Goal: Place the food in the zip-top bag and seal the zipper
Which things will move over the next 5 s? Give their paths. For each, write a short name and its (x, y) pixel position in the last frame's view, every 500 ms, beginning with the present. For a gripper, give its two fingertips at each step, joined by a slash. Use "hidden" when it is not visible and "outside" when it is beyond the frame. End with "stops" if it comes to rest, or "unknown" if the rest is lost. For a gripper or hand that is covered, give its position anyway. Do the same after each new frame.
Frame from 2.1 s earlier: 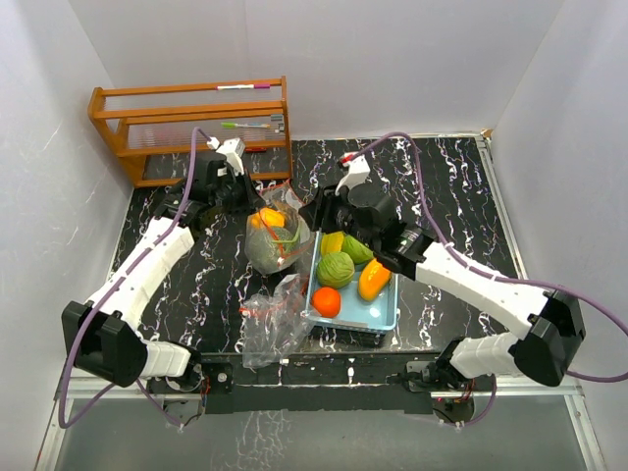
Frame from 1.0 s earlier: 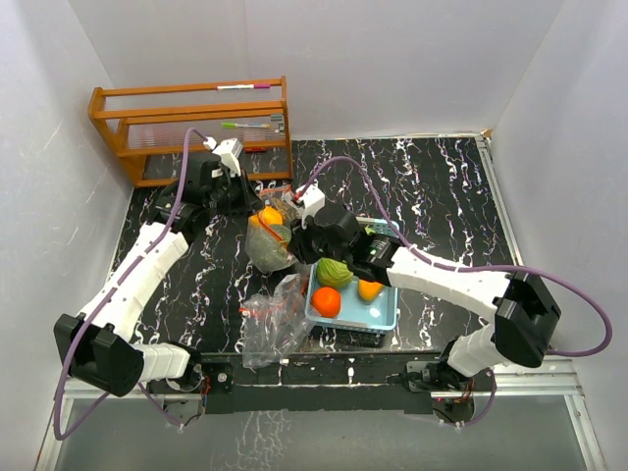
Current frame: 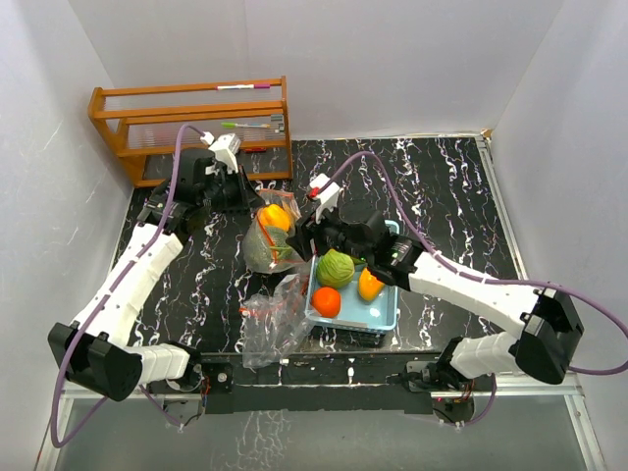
orange fruit: (326, 301) (326, 301) (326, 301) (326, 301) (326, 301) (328, 302) (330, 302) (331, 299) (333, 285) (298, 227) (282, 221)
robot's left gripper: (263, 202)/(264, 202) (265, 202)/(266, 202) (271, 204)/(272, 204) (271, 211)/(272, 211) (267, 215)/(269, 215) (258, 210)/(259, 210) (259, 210)/(260, 210) (260, 210)/(262, 209) stops
robot's right gripper: (286, 240)/(302, 225) (284, 254)/(295, 240) (282, 230)/(296, 221) (283, 224)/(301, 213) (319, 222)/(356, 215) (331, 281)/(365, 277) (315, 294)/(347, 290) (319, 302)/(347, 300) (319, 286)/(346, 284) (284, 230)/(310, 220) (272, 222)/(302, 211)

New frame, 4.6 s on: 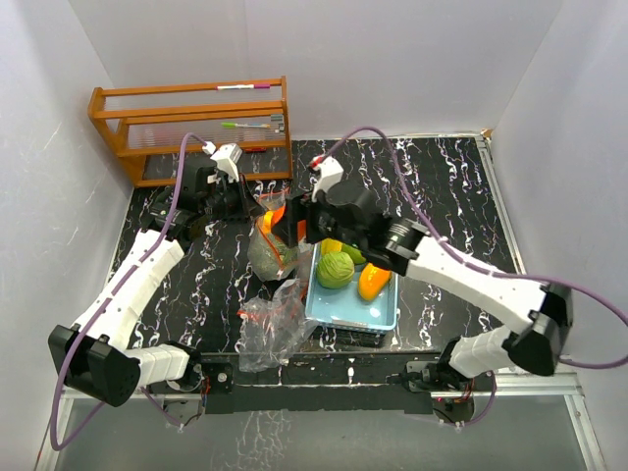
clear zip-top bag with red zipper: (278, 235) (278, 237) (279, 238) (279, 240) (282, 241) (287, 229) (292, 216) (292, 215) (292, 215) (292, 212) (293, 209)
orange fruit: (289, 223) (281, 221) (276, 219) (280, 219) (287, 219) (289, 211) (289, 203) (289, 202) (289, 202) (297, 198) (306, 194)
green netted melon: (271, 255) (271, 256) (271, 256) (271, 257) (272, 258) (279, 249) (287, 239) (287, 238) (287, 238) (289, 234) (291, 229)
yellow bell pepper: (273, 223) (271, 224) (270, 226) (271, 226) (272, 226) (274, 220) (276, 214) (276, 213) (276, 213) (292, 209) (311, 204)
robot's left gripper: (262, 210)/(264, 210) (264, 211)/(265, 211) (264, 212)/(266, 212) (269, 214)/(270, 214) (268, 215)/(277, 215) (247, 226)/(275, 236) (280, 260)/(308, 276) (282, 258)/(318, 269) (289, 260)/(326, 275) (289, 259)/(325, 271) (281, 262)/(303, 267)
robot's right gripper: (274, 228)/(301, 218) (270, 221)/(304, 209) (284, 205)/(322, 194) (301, 234)/(327, 226) (305, 229)/(307, 229) (311, 192)/(313, 193) (308, 184)/(310, 185) (309, 184)/(311, 185) (308, 185)/(311, 186) (310, 184)/(312, 185) (313, 180)/(315, 181)

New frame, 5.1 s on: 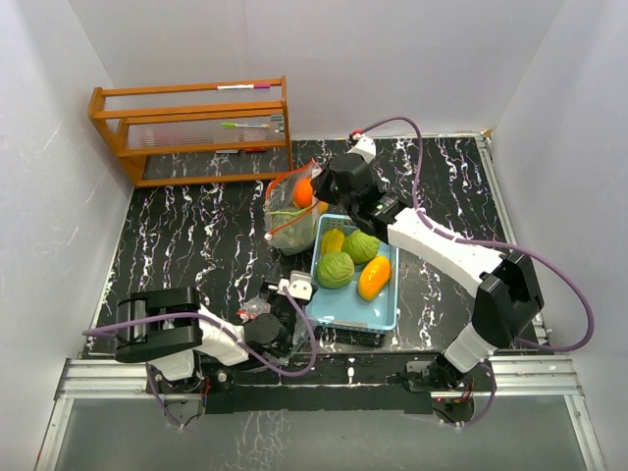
clear zip-top bag with red zipper: (293, 209) (297, 208) (300, 207) (301, 207) (302, 207) (305, 209) (304, 217) (295, 238) (288, 250) (286, 254) (284, 255)
orange fruit: (307, 193) (311, 193) (314, 193) (315, 193) (316, 193) (318, 196) (315, 206) (305, 231) (300, 239) stops
green netted melon: (291, 229) (293, 227) (294, 226) (294, 225) (294, 225) (292, 226) (288, 236) (283, 263) (276, 270) (274, 273) (273, 275)
yellow bell pepper: (313, 203) (310, 201) (307, 200) (308, 200) (308, 201) (307, 204) (305, 215) (302, 241) (299, 253) (298, 256) (297, 258)
robot's left gripper: (278, 261)/(302, 267) (251, 259)/(287, 262) (247, 247)/(282, 254) (267, 251)/(296, 265) (274, 236)/(294, 245) (283, 231)/(288, 233) (281, 233)/(282, 234) (278, 240)/(280, 240) (268, 255)/(269, 256) stops
robot's right gripper: (313, 181)/(316, 181) (324, 183)/(327, 184) (329, 182)/(331, 183) (330, 184)/(332, 185) (331, 183)/(333, 184) (336, 187)/(338, 188) (343, 198)/(346, 200) (336, 207)/(358, 195) (296, 232)/(296, 206) (275, 241)/(267, 222) (260, 263)/(249, 245)

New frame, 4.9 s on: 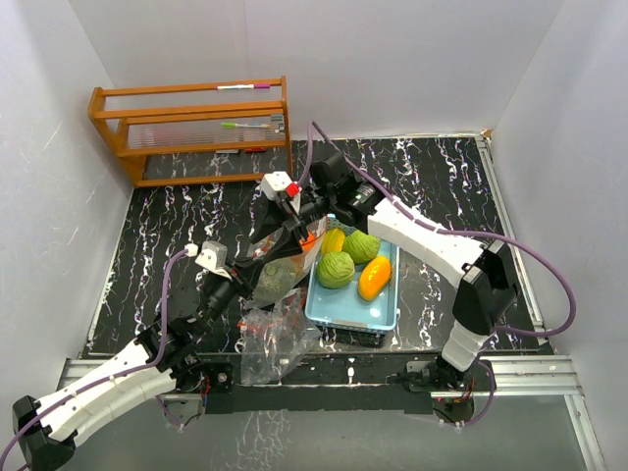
clear zip-top bag with red zipper: (285, 255) (284, 256) (283, 256) (282, 257) (282, 257) (278, 260) (272, 263) stops
orange fruit: (302, 239) (301, 239) (300, 238) (300, 238) (299, 238) (289, 244) (279, 248) (281, 249) (287, 250) stops
yellow bell pepper: (297, 258) (297, 259) (296, 259) (296, 260) (295, 260) (292, 266) (287, 272) stops
robot's left gripper: (265, 256)/(267, 257) (265, 256)/(266, 256) (264, 256)/(265, 256) (264, 255)/(265, 256) (262, 247)/(269, 249) (269, 249)/(270, 250) (250, 249)/(251, 250) (261, 243)/(273, 249) (271, 243)/(274, 245) (271, 239)/(278, 244) (262, 238)/(263, 239)
robot's right gripper: (261, 260)/(251, 242) (255, 261)/(249, 249) (254, 256)/(248, 244) (251, 252)/(250, 247) (252, 248)/(251, 244) (256, 249)/(255, 245) (261, 251)/(260, 246) (264, 235)/(263, 231) (267, 239)/(266, 235) stops

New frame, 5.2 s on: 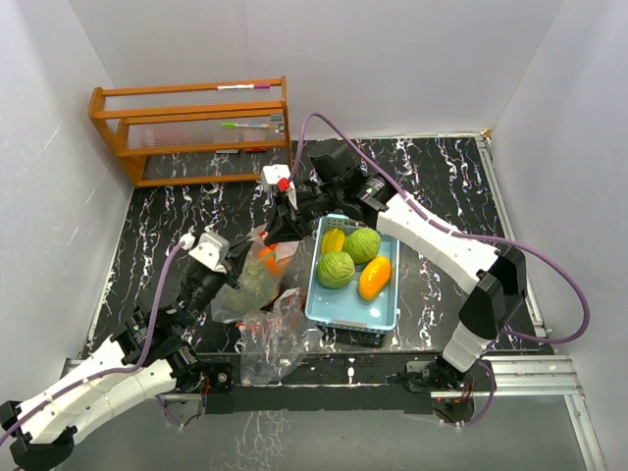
clear zip-top bag with red zipper: (255, 275) (262, 270) (267, 267) (266, 268) (263, 271) (267, 266) (272, 261) (275, 261) (276, 262) stops
orange fruit: (269, 257) (271, 253) (273, 250) (272, 251) (271, 253) (278, 254) (284, 256) (288, 258) stops
green netted melon: (251, 286) (259, 287) (265, 288) (264, 288) (259, 286) (259, 282) stops
yellow bell pepper: (274, 270) (277, 264) (280, 260) (280, 261) (278, 262) (281, 267) (285, 273) (284, 276) stops
robot's left gripper: (249, 236)/(251, 237) (263, 237)/(265, 239) (274, 235)/(280, 241) (279, 235)/(280, 236) (262, 239)/(263, 240) (245, 239)/(246, 240) (250, 238)/(268, 255) (257, 228)/(277, 248) (239, 226)/(263, 250) (252, 227)/(275, 254) (262, 220)/(284, 247)
robot's right gripper: (265, 241)/(264, 237) (266, 232)/(266, 228) (269, 234)/(269, 230) (271, 233)/(271, 229) (266, 233)/(265, 229) (259, 236)/(259, 232) (258, 230)/(257, 225) (256, 238)/(256, 234) (259, 240)/(258, 235) (265, 241)/(264, 236) (272, 243)/(271, 238)

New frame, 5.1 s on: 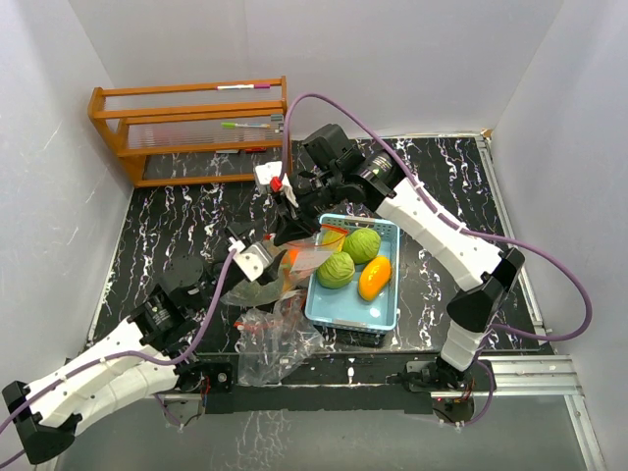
clear zip-top bag with red zipper: (278, 266) (277, 265) (269, 270) (267, 270) (270, 266) (270, 266) (269, 268) stops
robot's left gripper: (266, 221)/(287, 248) (279, 231)/(280, 232) stops
robot's right gripper: (272, 243)/(271, 239) (275, 241)/(274, 237) (275, 235)/(275, 231) (297, 203)/(298, 199) (300, 230)/(298, 196) (293, 228)/(287, 194) (281, 235)/(275, 203) (277, 235)/(272, 209) (273, 235)/(269, 217) (272, 230)/(271, 225) (273, 231)/(272, 226)

